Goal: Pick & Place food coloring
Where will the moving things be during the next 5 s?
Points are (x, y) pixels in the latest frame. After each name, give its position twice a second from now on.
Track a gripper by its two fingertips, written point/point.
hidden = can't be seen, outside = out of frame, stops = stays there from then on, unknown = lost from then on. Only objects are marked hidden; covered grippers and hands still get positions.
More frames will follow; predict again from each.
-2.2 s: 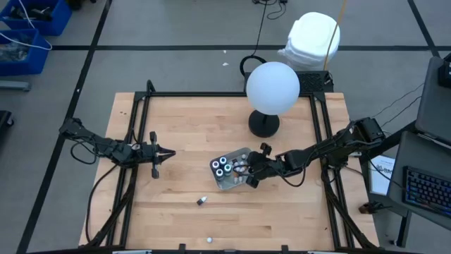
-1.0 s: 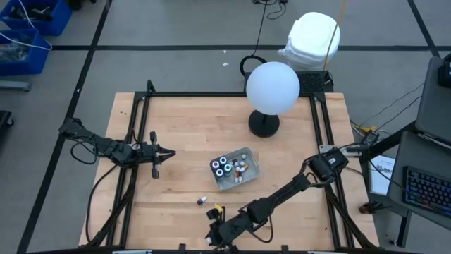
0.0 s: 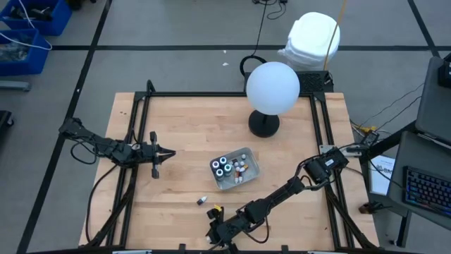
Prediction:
small white-capped food coloring bottle: (209, 240) (209, 238) hidden hidden hidden hidden hidden hidden hidden (249, 174) (249, 174)
robot's right gripper: (209, 243)/(206, 236) (209, 239)/(208, 237) (225, 196)/(225, 194) (248, 167)/(249, 165) (246, 165)/(246, 163) (245, 166)/(246, 164) (245, 167)/(246, 165) (245, 167)/(246, 164) (245, 170)/(246, 166) (244, 169)/(244, 165) (265, 161)/(265, 161)

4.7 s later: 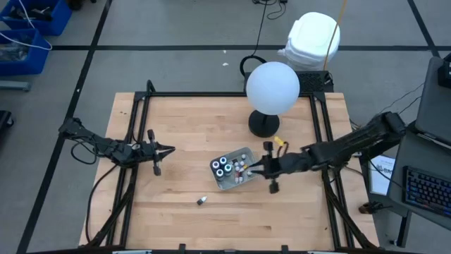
robot's left gripper: (176, 148)/(176, 149) (176, 147)/(176, 149) (176, 148)/(176, 149) (180, 154)/(180, 156) (199, 191)/(199, 196) (199, 194)/(205, 209) (198, 192)/(203, 206) (199, 194)/(201, 202) (201, 198)/(202, 201) (204, 204)/(204, 207) (209, 209)/(208, 213)
robot's right gripper: (249, 170)/(248, 166) (274, 159)/(274, 159) (287, 156)/(287, 156) (286, 158)/(286, 158) (286, 157)/(286, 157) (286, 157)/(286, 157) (286, 157)/(286, 157) (286, 157)/(286, 157) (283, 159)/(283, 159) stops

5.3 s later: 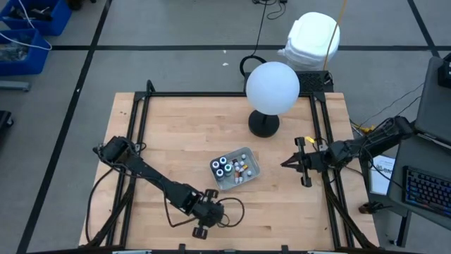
dark food coloring bottle with white cap: hidden (228, 248) (239, 228) (249, 208) (252, 200) (250, 200) (249, 200) hidden hidden hidden hidden
robot's left gripper: (217, 217)/(216, 221) (233, 245)/(230, 248) (236, 236)/(233, 239) (258, 203)/(255, 207) (255, 197)/(253, 200) (253, 197)/(252, 201) (250, 198)/(248, 202) (251, 197)/(249, 201) stops
robot's right gripper: (281, 164)/(281, 164) (268, 168)/(268, 168) (267, 193)/(267, 193) (254, 198)/(254, 193) (255, 202)/(256, 196) (248, 201)/(246, 194) (250, 200)/(248, 197) (250, 201)/(248, 197) (245, 199)/(242, 195) (244, 198)/(243, 195) (243, 195)/(242, 193)

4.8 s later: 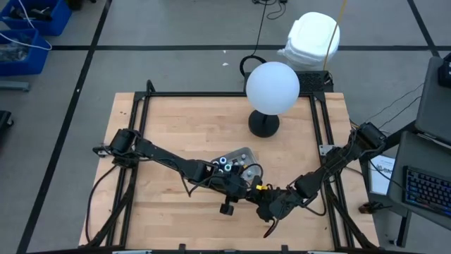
robot's left gripper: (249, 194)/(248, 198) (250, 192)/(248, 200) (222, 204)/(217, 215) (199, 198)/(198, 202) (196, 200)/(195, 202) (196, 200)/(196, 200) (200, 192)/(200, 193) (209, 190)/(209, 191) (215, 180)/(215, 180) (215, 170)/(216, 170) (216, 167)/(216, 167)
robot's right gripper: (244, 196)/(242, 193) (244, 196)/(243, 193) (252, 186)/(250, 184) (245, 170)/(244, 167) (247, 159)/(245, 157) (248, 163)/(246, 159) (255, 155)/(253, 150) (267, 158)/(267, 158) (261, 161)/(261, 161) (256, 170)/(256, 170) (255, 173)/(255, 173)

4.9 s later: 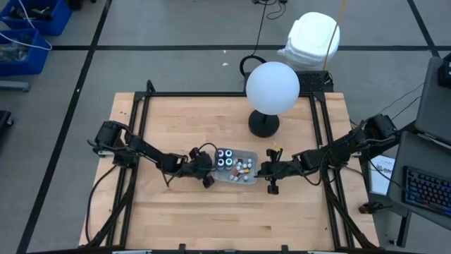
robot's left gripper: (216, 166)/(216, 166) (215, 168)/(215, 168) (215, 172)/(216, 172) (207, 172)/(207, 172) (190, 146)/(190, 146) (187, 132)/(188, 132) (172, 139)/(172, 139) (176, 142)/(176, 142) (177, 142)/(177, 142) stops
robot's right gripper: (255, 173)/(255, 173) (256, 172)/(256, 172) (257, 170)/(257, 170) (263, 170)/(263, 170) (270, 153)/(270, 153) (281, 146)/(281, 146) (287, 143)/(287, 143) (284, 144)/(284, 144) stops

